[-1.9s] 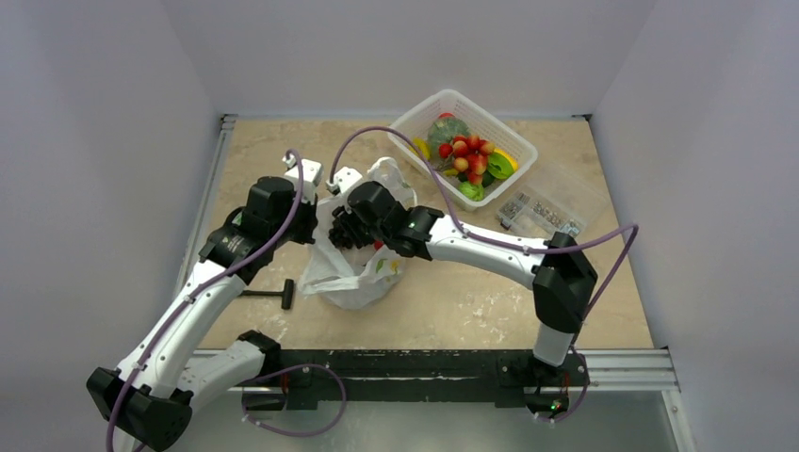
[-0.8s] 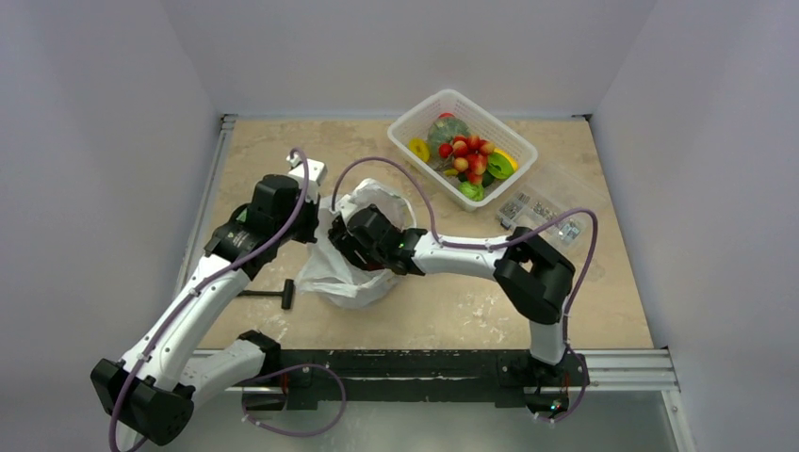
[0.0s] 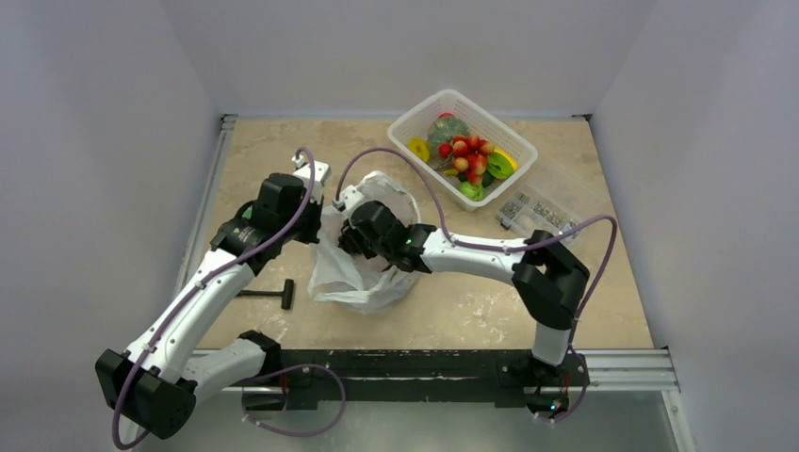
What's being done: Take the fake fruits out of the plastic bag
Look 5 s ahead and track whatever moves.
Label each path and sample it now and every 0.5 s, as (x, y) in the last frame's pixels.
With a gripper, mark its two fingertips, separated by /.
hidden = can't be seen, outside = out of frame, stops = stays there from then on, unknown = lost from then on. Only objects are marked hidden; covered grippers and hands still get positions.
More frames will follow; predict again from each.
white plastic bag: (365, 246) (367, 251) (366, 253) (366, 256) (366, 260) (367, 262) (369, 261) (377, 255) stops
robot's left gripper: (319, 224)/(320, 224) (317, 221)/(318, 221) (300, 235)/(338, 240) (331, 284)/(358, 274) (359, 324)/(365, 322) (352, 316)/(360, 313) (322, 288)/(355, 286) (296, 237)/(336, 247) (328, 227)/(358, 240) (343, 244)/(346, 245) (316, 231)/(349, 251)
robot's right gripper: (360, 238)/(363, 236) (353, 206)/(355, 204) (371, 238)/(376, 233) (365, 245)/(374, 237) (380, 275)/(393, 264) (393, 278)/(403, 270) (390, 261)/(407, 252) (383, 248)/(409, 236) (384, 245)/(415, 232) (389, 247)/(415, 237) (384, 255)/(405, 244)

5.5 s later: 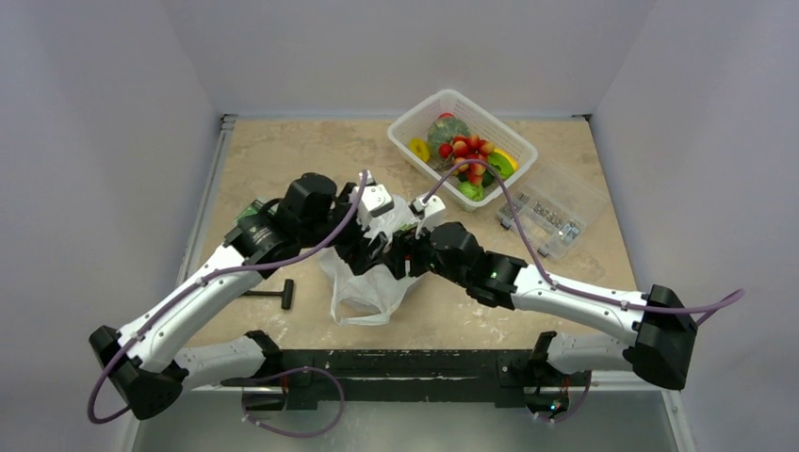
robot's left gripper: (368, 224)/(387, 257) (367, 234)/(367, 234) (347, 187)/(348, 188) (358, 200)/(359, 200) (357, 199)/(358, 200) (363, 203)/(364, 203) (364, 202)/(364, 203) (353, 197)/(354, 197) (342, 190)/(343, 190) stops
robot's right gripper: (382, 256)/(402, 246) (381, 277)/(399, 267) (389, 300)/(397, 294) (369, 259)/(382, 252) (366, 254)/(388, 241) (367, 253)/(392, 238) (370, 249)/(391, 237) (372, 243)/(394, 230) (400, 223)/(424, 210) (438, 171)/(465, 170) (411, 131)/(435, 130)

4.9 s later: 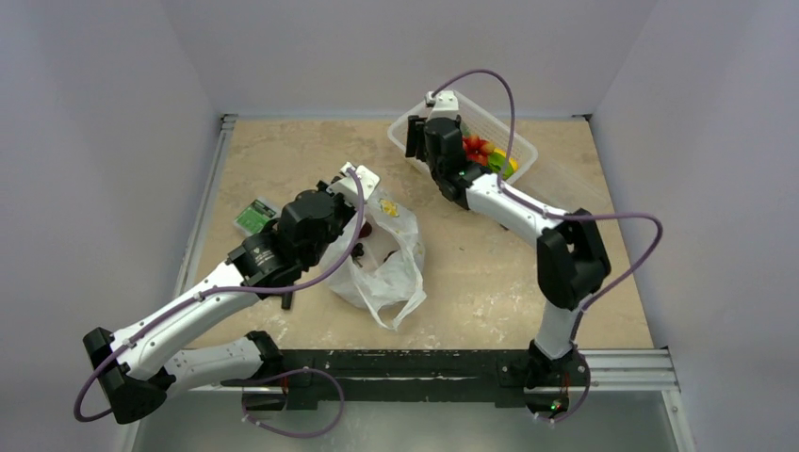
white plastic bag: (375, 257) (375, 257) (375, 257) (374, 257) (374, 258) (370, 262) (366, 272) (363, 260) (370, 255) (365, 262) (358, 262)
robot's left gripper: (342, 190)/(343, 191) (342, 190)/(343, 191) (342, 190)/(343, 191) (345, 191)/(346, 192) (345, 192)/(346, 193) (341, 191)/(342, 191) (344, 190)/(359, 203) (282, 199)/(325, 227) (298, 250)/(335, 264) (320, 255)/(322, 255) (310, 267)/(311, 267)
robot's right gripper: (413, 136)/(437, 135) (405, 131)/(433, 128) (419, 152)/(455, 151) (409, 225)/(439, 215) (374, 266)/(386, 256) (347, 263)/(361, 255) (319, 295)/(336, 281) (331, 272)/(353, 258) (352, 266)/(360, 262) (354, 265)/(362, 261) (335, 261)/(353, 250)

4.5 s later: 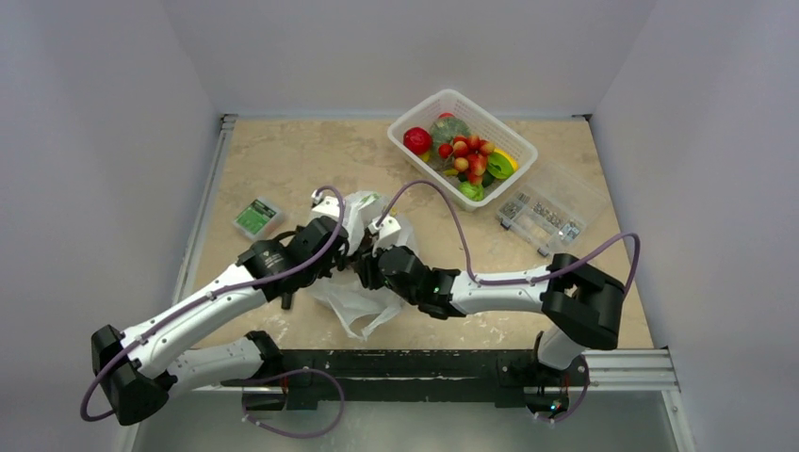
bunch of dark grapes: hidden hidden hidden hidden (350, 237) (353, 233) (381, 216) (430, 151) (462, 144) (494, 140) hidden
robot's left gripper: (319, 256)/(320, 256) (311, 267)/(312, 267) (313, 264)/(314, 264) (310, 260)/(311, 261) (311, 253)/(312, 253) (307, 255)/(308, 255) (301, 251)/(302, 251) stops
robot's right gripper: (353, 265)/(362, 260) (333, 261)/(352, 249) (321, 258)/(348, 244) (337, 252)/(342, 249) (343, 243)/(345, 241) (350, 234)/(353, 232) (382, 220)/(385, 218) (429, 155)/(432, 154) (489, 108)/(492, 109) (493, 132)/(500, 134) (481, 128)/(511, 135)

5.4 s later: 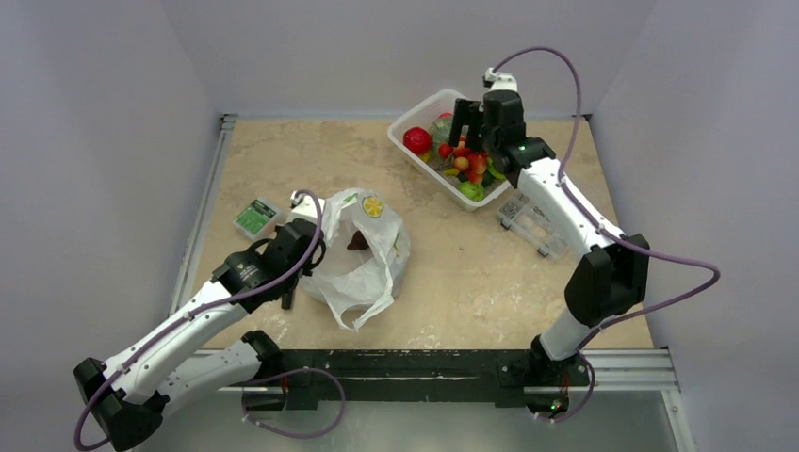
robot's left gripper: (298, 251)/(299, 251) (304, 254)/(305, 255) (310, 258)/(311, 258) (309, 257)/(310, 257) (308, 256)/(309, 256) (308, 256)/(309, 256) (308, 255)/(309, 256) (308, 256)/(309, 256) stops
robot's right gripper: (451, 133)/(485, 135) (414, 194)/(444, 187) (369, 262)/(378, 254) (349, 260)/(358, 252) (345, 244)/(361, 235) (343, 245)/(369, 231) (352, 239)/(357, 236) (348, 233)/(349, 232) (344, 238)/(350, 234) (339, 236)/(366, 221) (327, 236)/(355, 220)

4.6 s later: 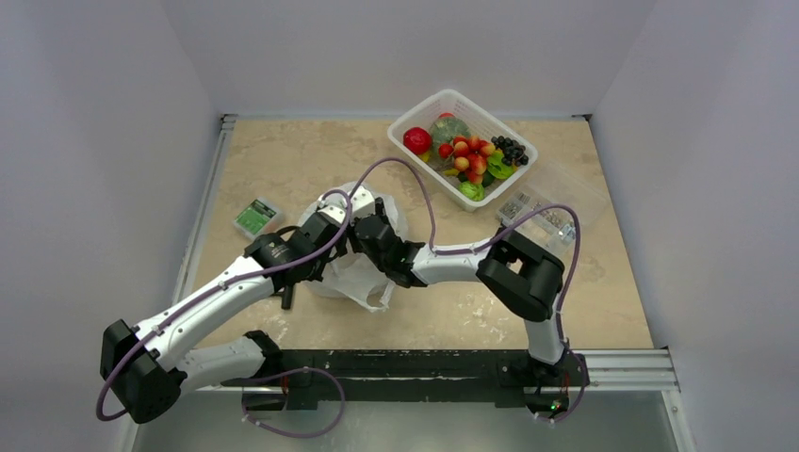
white plastic bag: (355, 248) (356, 249) (363, 255) stops
dark maroon fig: hidden hidden (351, 233) (364, 238) (377, 243) (422, 228) (442, 213) (445, 174) (449, 109) (443, 105) hidden
robot's left gripper: (310, 264)/(311, 264) (313, 259)/(314, 260) (307, 256)/(308, 256) (289, 244)/(319, 253) (325, 232)/(358, 257) (325, 231)/(361, 252) (336, 236)/(376, 251) (332, 236)/(343, 241) (335, 221)/(336, 222) (325, 217)/(326, 218) (324, 214)/(325, 215)
robot's right gripper: (334, 233)/(364, 217) (332, 237)/(356, 224) (354, 235)/(357, 233) (350, 233)/(354, 230) (375, 253)/(379, 250) (422, 243)/(427, 241) (448, 225)/(454, 223) (450, 187)/(456, 187) (453, 120)/(459, 121) (441, 116)/(453, 116) (440, 120)/(467, 121)

